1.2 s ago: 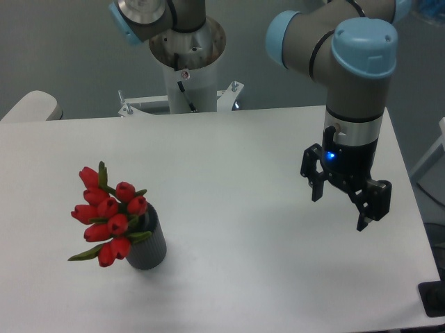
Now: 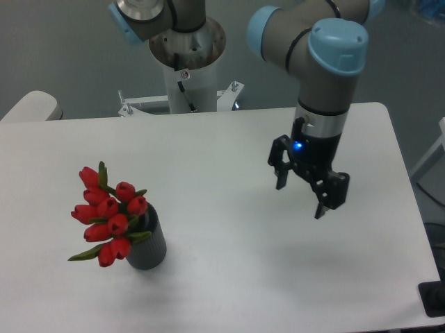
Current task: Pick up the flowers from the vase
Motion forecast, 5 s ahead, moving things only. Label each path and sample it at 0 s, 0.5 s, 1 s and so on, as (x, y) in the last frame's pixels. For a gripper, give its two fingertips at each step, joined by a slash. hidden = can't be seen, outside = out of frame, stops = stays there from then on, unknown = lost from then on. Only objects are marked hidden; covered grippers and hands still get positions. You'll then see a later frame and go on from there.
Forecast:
red tulip bouquet: (111, 217) (111, 217) (111, 217) (111, 217) (111, 217) (111, 217) (110, 217) (105, 216) (102, 211) (103, 204) (104, 194)
gripper: (319, 215)/(282, 189) (261, 204)/(228, 177) (197, 204)/(164, 173) (164, 213)/(134, 180) (149, 222)/(120, 188) (139, 228)/(112, 194) (130, 232)/(105, 197) (120, 228)/(108, 211) (120, 227)/(111, 214) (119, 226)/(108, 213) (120, 211)/(107, 198)

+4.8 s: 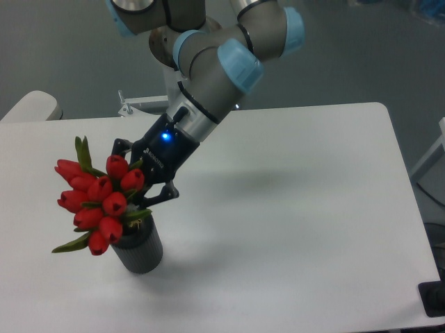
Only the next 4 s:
red tulip bouquet: (104, 200) (106, 181) (116, 157) (186, 180) (255, 202) (284, 212) (301, 217) (301, 219) (298, 220)
gripper: (118, 214)/(105, 201) (116, 202)/(101, 188) (126, 185)/(109, 172) (176, 198)/(158, 185) (263, 227)/(243, 216) (297, 243)/(278, 233) (306, 242)/(287, 232) (303, 242)/(285, 232) (300, 244)/(282, 233)

